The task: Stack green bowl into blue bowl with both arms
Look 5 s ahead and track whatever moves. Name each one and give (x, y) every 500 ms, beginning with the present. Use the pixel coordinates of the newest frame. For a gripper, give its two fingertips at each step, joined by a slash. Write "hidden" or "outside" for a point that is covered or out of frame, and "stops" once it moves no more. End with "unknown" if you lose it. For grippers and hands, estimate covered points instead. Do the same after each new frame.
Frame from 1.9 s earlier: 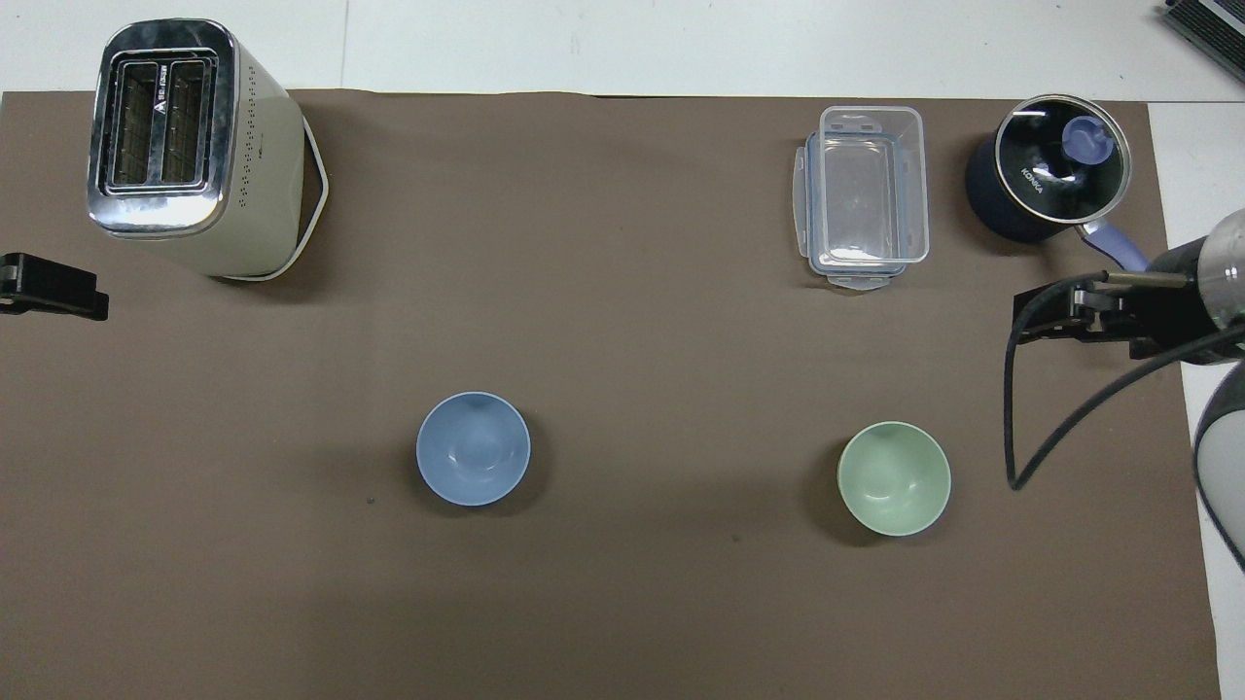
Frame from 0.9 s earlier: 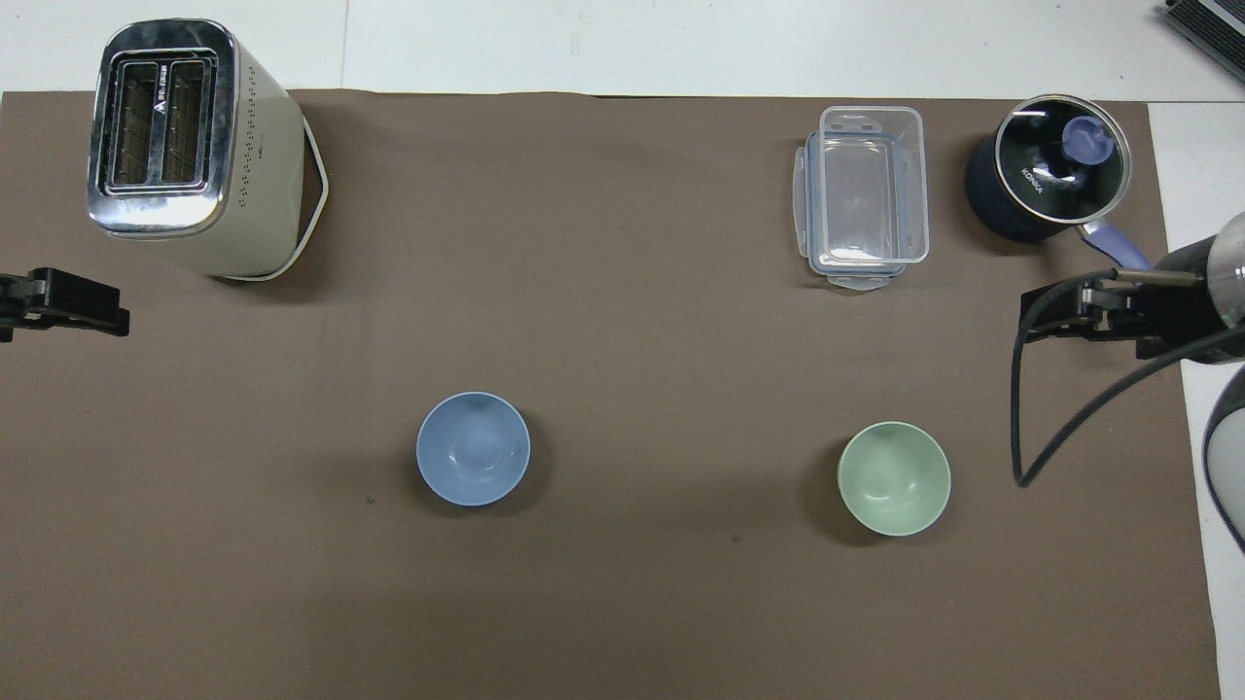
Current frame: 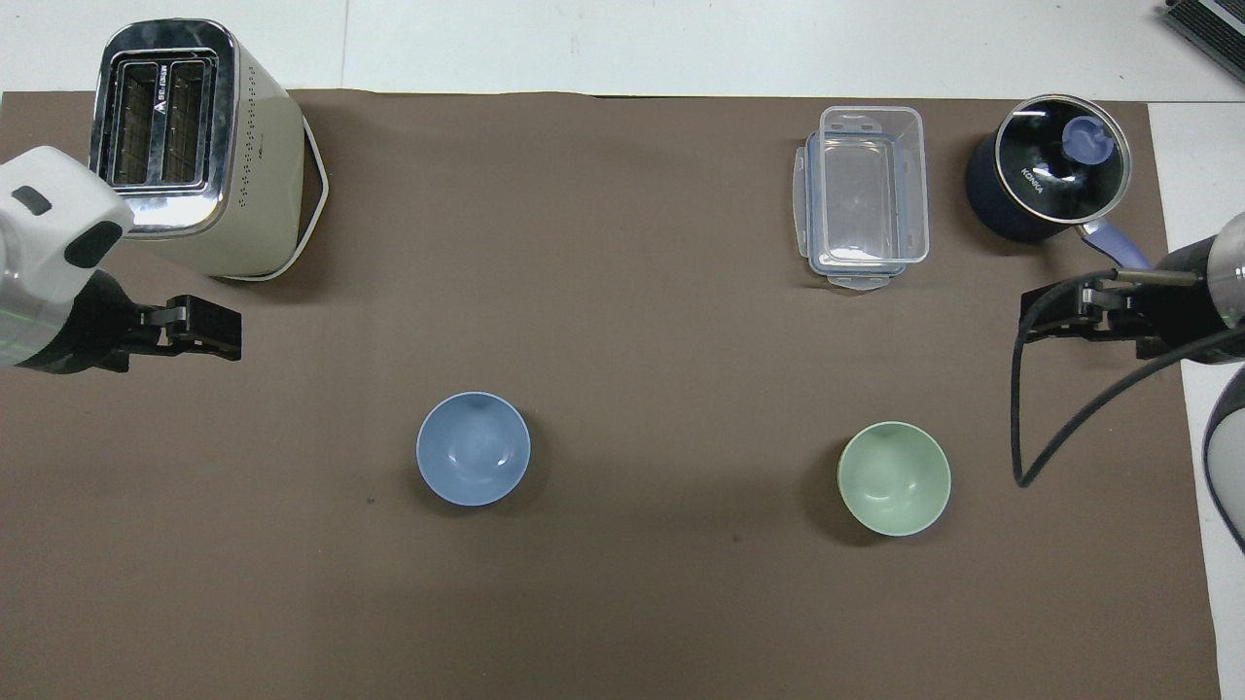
blue bowl: (473, 449) (473, 449) (473, 449) (473, 449) (473, 449) (475, 446) (483, 433) (495, 426) (573, 454) (630, 487) (633, 493)
robot's left gripper: (231, 346)/(126, 358) (287, 362)/(189, 375) (347, 376)/(255, 391) (379, 386)/(293, 400) (408, 403)/(331, 416) (445, 425)/(380, 437) (443, 437)/(435, 438) (442, 428)/(438, 428) (522, 454)/(518, 455) (582, 488)/(578, 489) (587, 468)/(544, 475)

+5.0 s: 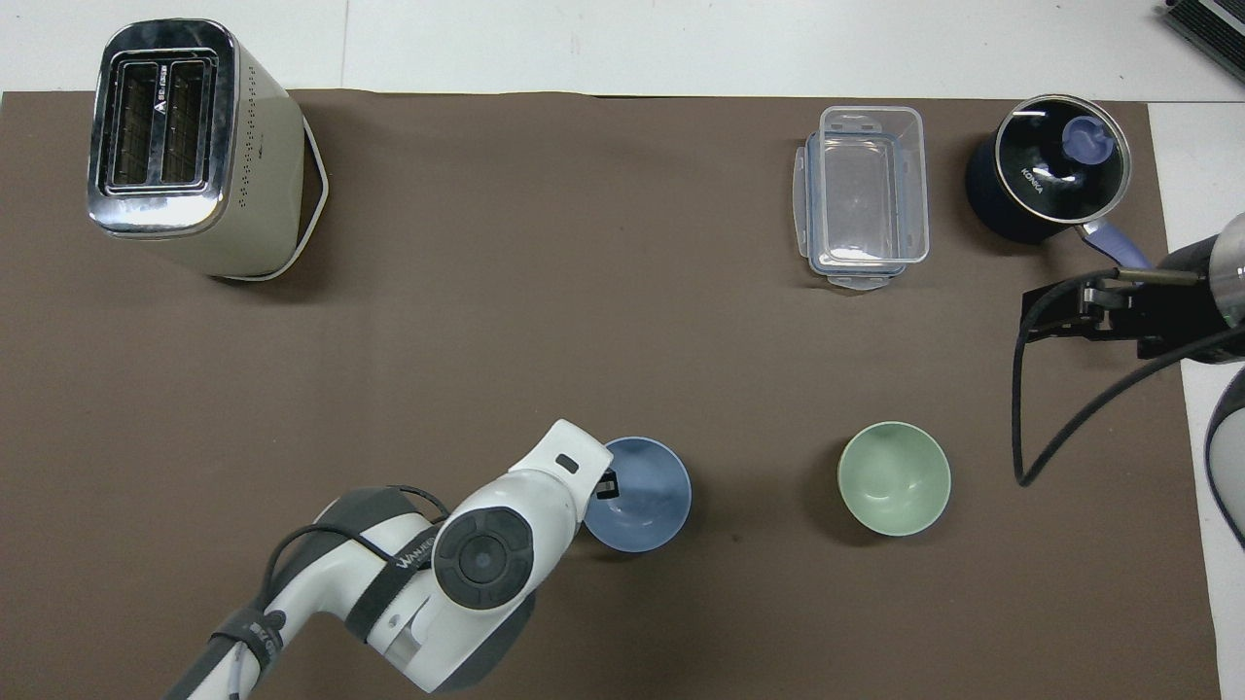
green bowl: (893, 478) (893, 478) (893, 478) (893, 478) (893, 478) (893, 478) (892, 478) (883, 477) (854, 465) (726, 474) (642, 482)
robot's left gripper: (590, 473)/(550, 480) (500, 397)/(426, 413) (386, 343)/(307, 360) (237, 331)/(152, 343) (116, 326)/(15, 338) (107, 319)/(3, 330) stops
robot's right gripper: (1140, 344)/(1029, 329) (1132, 353)/(1023, 339) (1078, 388)/(986, 382) (1001, 429)/(925, 426) (980, 455)/(908, 453) (965, 463)/(901, 462) (955, 465)/(906, 464) (936, 468)/(919, 468) (909, 460)/(906, 460) (776, 469)/(772, 469) (687, 482)/(684, 482)

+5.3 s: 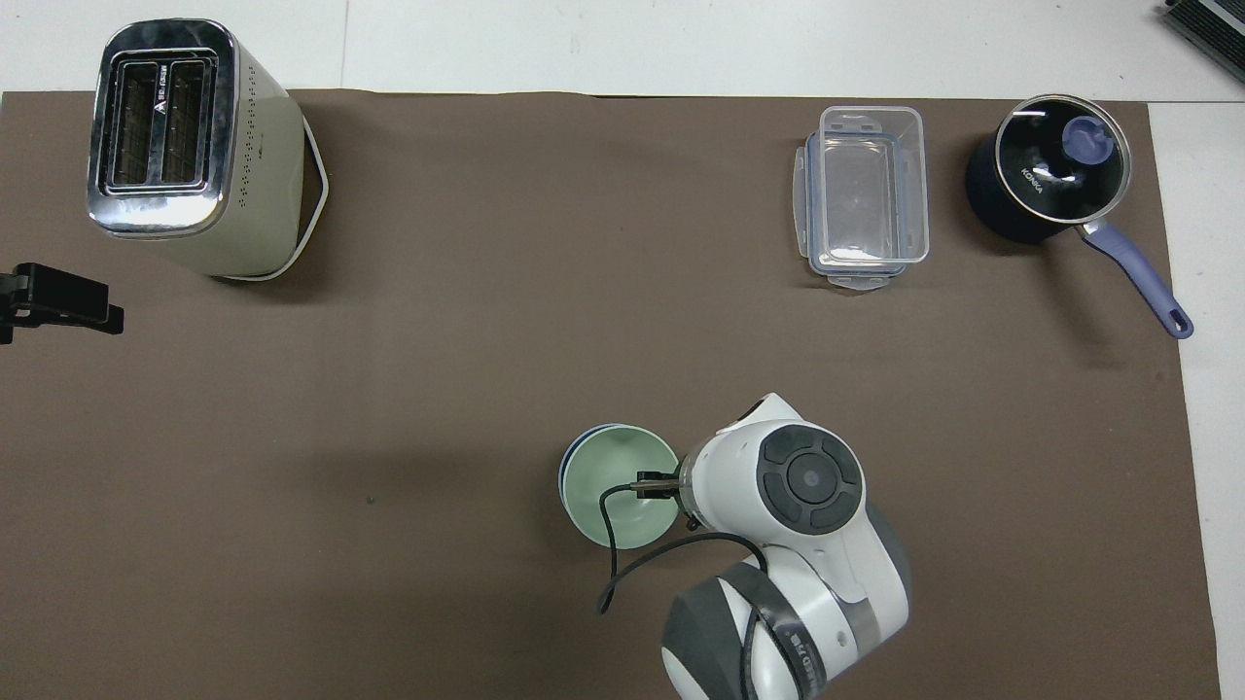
robot's right gripper: (683, 486)/(679, 486) (679, 488)/(676, 488) (674, 478)/(671, 478) (697, 478)/(648, 476) (756, 457)/(679, 448) (938, 378)/(854, 357) (1110, 339)/(1005, 312) (1174, 310)/(1058, 291) (1160, 324)/(1046, 306) stops

